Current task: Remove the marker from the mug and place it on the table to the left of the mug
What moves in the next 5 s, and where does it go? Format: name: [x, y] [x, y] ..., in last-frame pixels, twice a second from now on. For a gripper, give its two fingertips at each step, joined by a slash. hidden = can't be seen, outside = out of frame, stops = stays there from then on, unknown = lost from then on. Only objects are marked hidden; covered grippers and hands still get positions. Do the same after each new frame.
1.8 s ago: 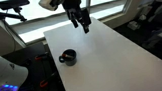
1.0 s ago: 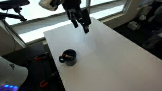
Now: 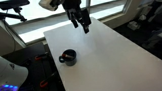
gripper: [87, 32]/[77, 27] [87, 32]/[77, 27] [87, 32]/[77, 27] [87, 32]/[77, 27] [86, 39]/[76, 34] [81, 41]/[73, 35] [74, 40]/[66, 33] [83, 35]/[75, 28] [80, 40]/[73, 33] [70, 52]/[65, 43] [65, 57]/[62, 49]

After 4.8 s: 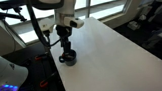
marker with red cap: [68, 56] [68, 56] [68, 56] [68, 56] [68, 56] [69, 57] [72, 56] [78, 48] [79, 37] [73, 33] [67, 38]
dark blue mug: [69, 58] [69, 58] [69, 58] [69, 58] [69, 58] [70, 58] [72, 58] [78, 56] [81, 54] stops
gripper: [67, 56]/[63, 47] [64, 59]/[61, 50] [65, 59]/[62, 51] [67, 60]/[63, 51] [67, 60]/[64, 53] [66, 58]/[65, 56] [67, 57]/[66, 56] [75, 48]/[74, 46] [78, 36]/[77, 34] [69, 33]/[67, 32] [65, 39]/[63, 37]

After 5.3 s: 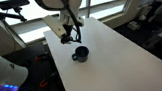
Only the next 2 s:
marker with red cap: [66, 43] [65, 53] [63, 59] [64, 60] [65, 60]
gripper: [64, 44]/[63, 42] [66, 54]/[64, 52] [66, 56]/[63, 52] stops

